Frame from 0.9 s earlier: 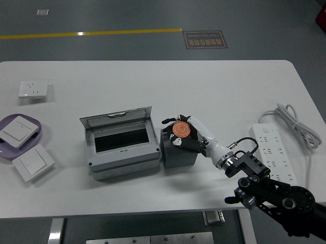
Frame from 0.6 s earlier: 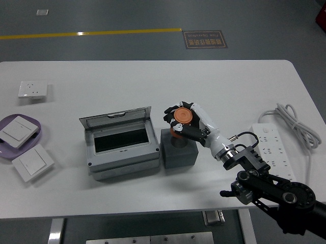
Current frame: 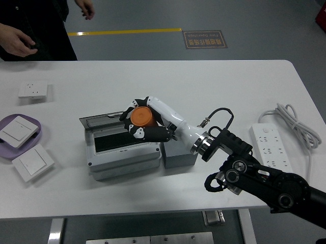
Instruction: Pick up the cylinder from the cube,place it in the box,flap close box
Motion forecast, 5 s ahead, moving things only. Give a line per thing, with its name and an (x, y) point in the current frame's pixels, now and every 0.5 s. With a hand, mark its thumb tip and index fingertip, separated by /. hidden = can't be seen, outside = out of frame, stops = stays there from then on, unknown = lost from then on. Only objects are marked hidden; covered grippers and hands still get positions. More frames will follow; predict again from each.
orange cylinder: (144, 119) (139, 137) (138, 131) (134, 131) (129, 135) (122, 142) (119, 145) stops
black and white robot hand: (126, 123)/(120, 118) (123, 145)/(120, 133) (125, 142)/(119, 130) (120, 142)/(110, 126) (112, 147)/(105, 123) (103, 144)/(101, 114) (104, 121)/(105, 93) (110, 116)/(120, 96) (114, 146)/(113, 126) (131, 126)/(128, 106) (179, 83)/(179, 67)
human hand on the left: (35, 44)/(37, 50) (83, 96)/(75, 124) (104, 100)/(86, 131) (105, 99)/(86, 129) (105, 99)/(86, 128) (105, 99)/(86, 128) (105, 99)/(86, 128) (104, 100)/(84, 128) (102, 100)/(78, 125) (47, 44)/(37, 67) outside
human hand on the right: (86, 15)/(90, 19) (132, 80)/(149, 93) (137, 104)/(159, 116) (139, 102)/(158, 118) (141, 100)/(158, 119) (142, 101)/(158, 119) (142, 101)/(157, 122) (143, 103)/(157, 124) (145, 103)/(164, 121) (131, 61)/(138, 67) outside

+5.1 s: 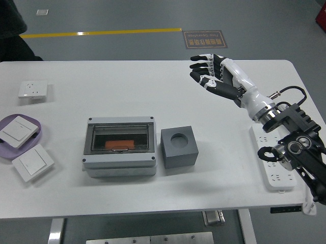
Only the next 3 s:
black and white robot hand: (191, 74)/(191, 58) (233, 68)/(237, 53) (257, 63)/(263, 49) (271, 56)/(279, 42) (273, 56)/(280, 44) (273, 57)/(279, 45) (273, 56)/(279, 46)

